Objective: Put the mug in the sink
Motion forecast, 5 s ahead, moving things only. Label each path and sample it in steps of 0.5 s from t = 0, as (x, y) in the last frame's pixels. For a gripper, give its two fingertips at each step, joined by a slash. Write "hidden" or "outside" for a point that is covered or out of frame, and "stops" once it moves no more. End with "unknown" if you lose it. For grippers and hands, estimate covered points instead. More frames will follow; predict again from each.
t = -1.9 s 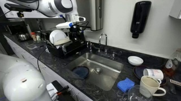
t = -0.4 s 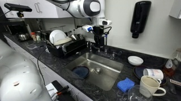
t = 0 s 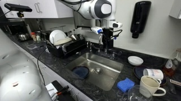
gripper: (110, 53)/(105, 48) (121, 55)/(111, 50) (132, 57)/(120, 53) (132, 57)/(120, 53) (140, 57)/(127, 53) (149, 63)/(134, 60) (154, 74)/(138, 69) (151, 81)/(136, 75) (143, 77)/(129, 71) (146, 73)/(133, 68) (156, 78)/(139, 73)

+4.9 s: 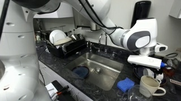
cream mug: (150, 87) (150, 87) (150, 87) (150, 86) (149, 84) (147, 78) (134, 69) (119, 70) (107, 69) (102, 69) (100, 68)
gripper: (155, 77)/(139, 72) (156, 81)/(140, 76) (151, 84)/(138, 79) (146, 83)/(142, 81) (145, 84)/(143, 83) (140, 73)/(139, 72) (128, 63)/(126, 63) (114, 66)/(113, 65) (101, 66)/(100, 65) (96, 67)/(95, 67) (95, 66)/(94, 66)

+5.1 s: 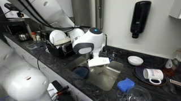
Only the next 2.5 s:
cream mug: (100, 68) (100, 67) (101, 67) (103, 72) (105, 75) (107, 79)
gripper: (95, 66)/(94, 66) (96, 65)/(95, 65) (96, 65)/(95, 65) (98, 70)/(97, 70) (101, 77)/(100, 77) (106, 75)/(102, 76)

